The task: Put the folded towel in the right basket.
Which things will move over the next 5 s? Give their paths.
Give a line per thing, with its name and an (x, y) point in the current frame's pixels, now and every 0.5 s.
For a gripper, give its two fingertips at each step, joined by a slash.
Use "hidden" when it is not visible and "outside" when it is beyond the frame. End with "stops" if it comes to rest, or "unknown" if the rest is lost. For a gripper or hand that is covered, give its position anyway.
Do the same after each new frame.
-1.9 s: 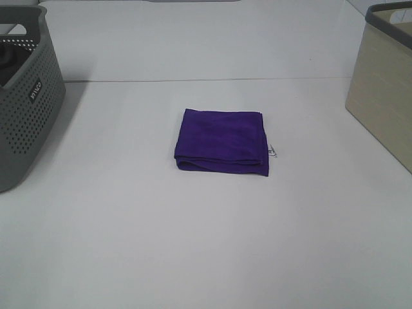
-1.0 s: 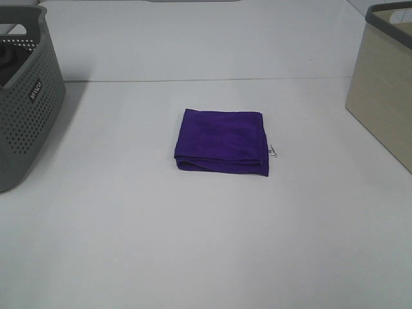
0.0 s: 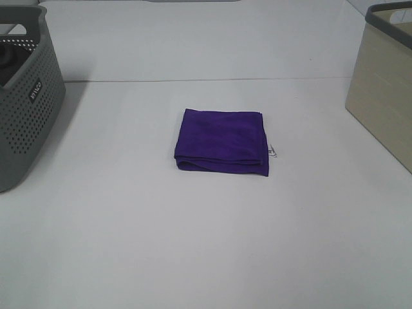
folded purple towel: (222, 142) (222, 142) (222, 142) (222, 142) (222, 142) (222, 142) (222, 142) (222, 142) (222, 142) (203, 143) (180, 145)
black robot gripper: outside outside outside outside outside (324, 49)/(382, 71) (274, 85)/(322, 101) (239, 113)/(280, 125) (238, 121)/(276, 134) (219, 133)/(240, 140) (199, 143)/(203, 144)

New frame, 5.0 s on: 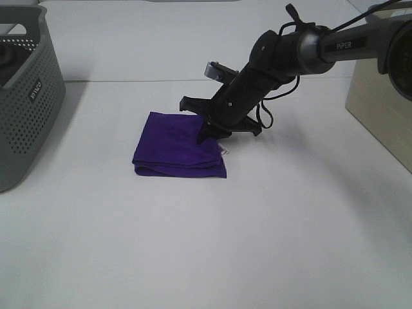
folded purple towel: (180, 145) (283, 57) hidden hidden hidden hidden hidden hidden hidden hidden hidden

